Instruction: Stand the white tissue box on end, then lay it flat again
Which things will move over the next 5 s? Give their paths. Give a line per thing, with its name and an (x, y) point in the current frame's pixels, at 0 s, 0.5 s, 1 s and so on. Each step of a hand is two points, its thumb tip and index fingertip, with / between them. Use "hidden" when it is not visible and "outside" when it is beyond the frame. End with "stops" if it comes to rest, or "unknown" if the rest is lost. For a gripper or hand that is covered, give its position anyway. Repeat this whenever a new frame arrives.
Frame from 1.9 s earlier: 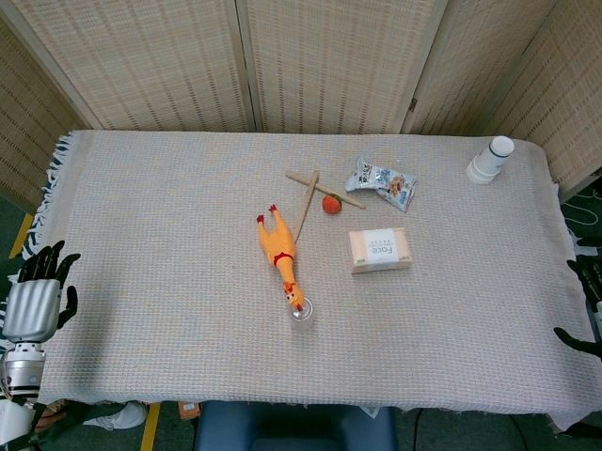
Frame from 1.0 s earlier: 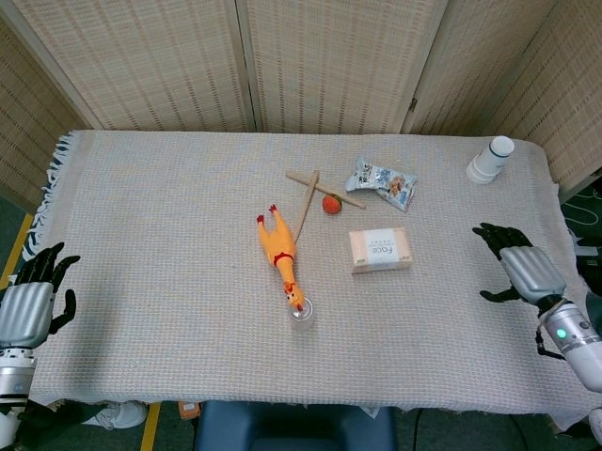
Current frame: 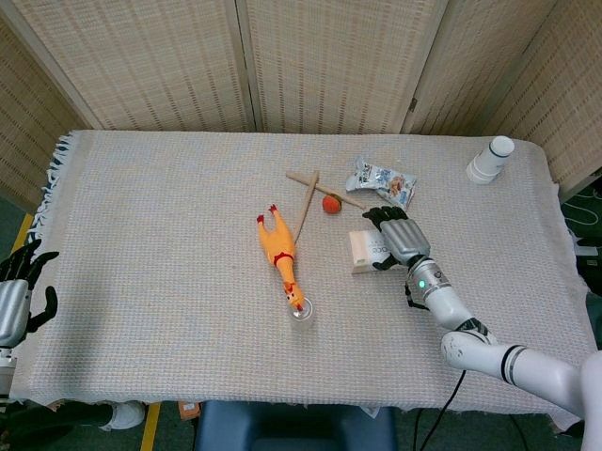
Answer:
white tissue box: (380, 250) (380, 250) (376, 246) (377, 237) (388, 227) (383, 244) (395, 252) (409, 262) (417, 268) stops
right robot hand: (373, 264)/(362, 215) (368, 268)/(358, 227) (363, 263)/(357, 225) (367, 250)/(370, 213) (387, 236)/(401, 199) (382, 252)/(393, 218) (395, 262)/(404, 225) (412, 274)/(422, 233) (422, 282)/(432, 238) (424, 287)/(427, 235) (442, 288)/(446, 223)

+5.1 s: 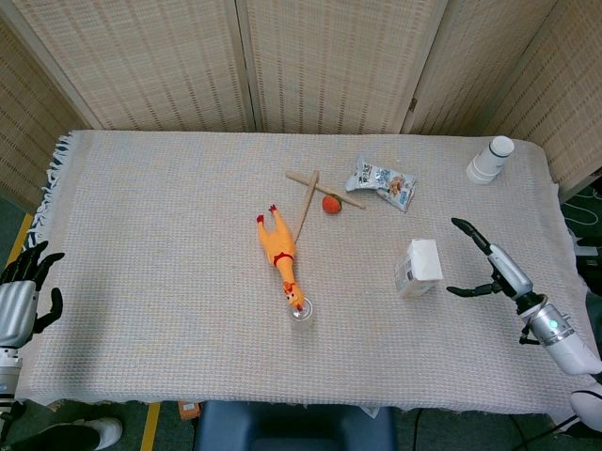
white tissue box: (419, 268) (419, 268) (419, 268) (419, 268) (419, 268) (419, 268) (418, 263) (406, 233) (385, 230) (371, 235) (366, 243)
right robot hand: (447, 288)/(451, 220) (437, 298)/(428, 228) (434, 290)/(418, 225) (431, 288)/(415, 227) (425, 286)/(410, 228) (422, 285)/(409, 236) (421, 279)/(411, 236) (414, 249)/(419, 207) (399, 245)/(406, 205) (387, 250)/(391, 211) (382, 258)/(385, 220)

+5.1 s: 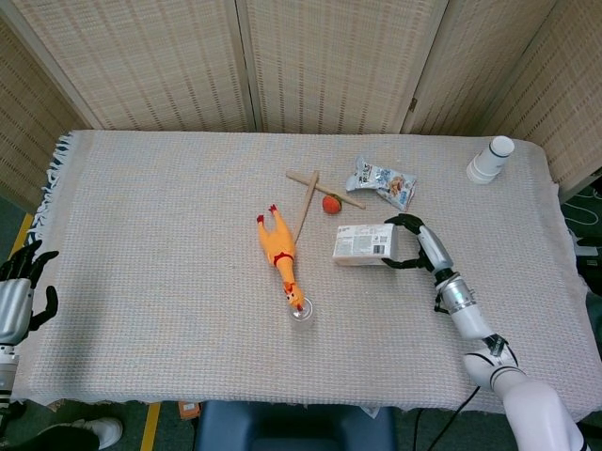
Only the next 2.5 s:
white tissue box: (365, 244) (375, 252) stops
left robot hand: (50, 287)/(58, 253) (51, 287)/(60, 253) (52, 287)/(60, 254) (54, 287)/(62, 254) (55, 287)/(64, 254) (62, 289)/(71, 256)
right robot hand: (382, 259)/(385, 222) (394, 267)/(397, 231) (398, 271)/(403, 237) (395, 274)/(400, 235) (404, 275)/(413, 219) (431, 272)/(441, 218)

